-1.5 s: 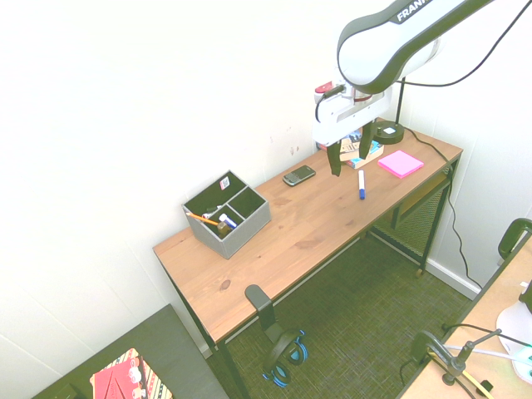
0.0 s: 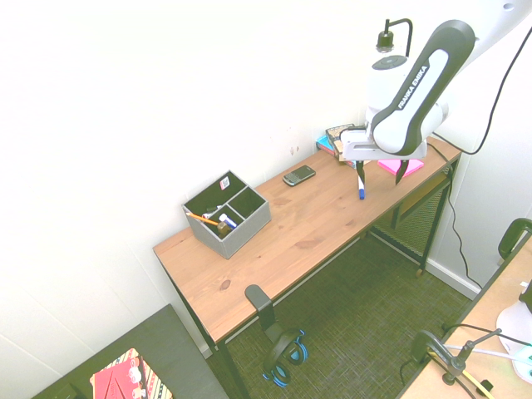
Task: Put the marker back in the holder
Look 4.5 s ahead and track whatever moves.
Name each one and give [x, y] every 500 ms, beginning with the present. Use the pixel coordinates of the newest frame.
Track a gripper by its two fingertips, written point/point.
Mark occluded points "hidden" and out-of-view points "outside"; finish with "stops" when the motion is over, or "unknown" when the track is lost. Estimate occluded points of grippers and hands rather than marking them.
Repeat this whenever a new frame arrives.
white marker with blue cap: [362, 185] [362, 185] [362, 185] [363, 185] [356, 179] [298, 148] [242, 166] [234, 175] [227, 185] [221, 197]
gripper: [395, 183]/[364, 183] [384, 189]/[356, 188] [375, 192]/[356, 191] [369, 193]/[361, 193] [361, 189]/[359, 189] [297, 152]/[295, 151] [237, 173]/[234, 171] [229, 192]/[227, 191] [228, 193]/[226, 191] [231, 194]/[223, 187]

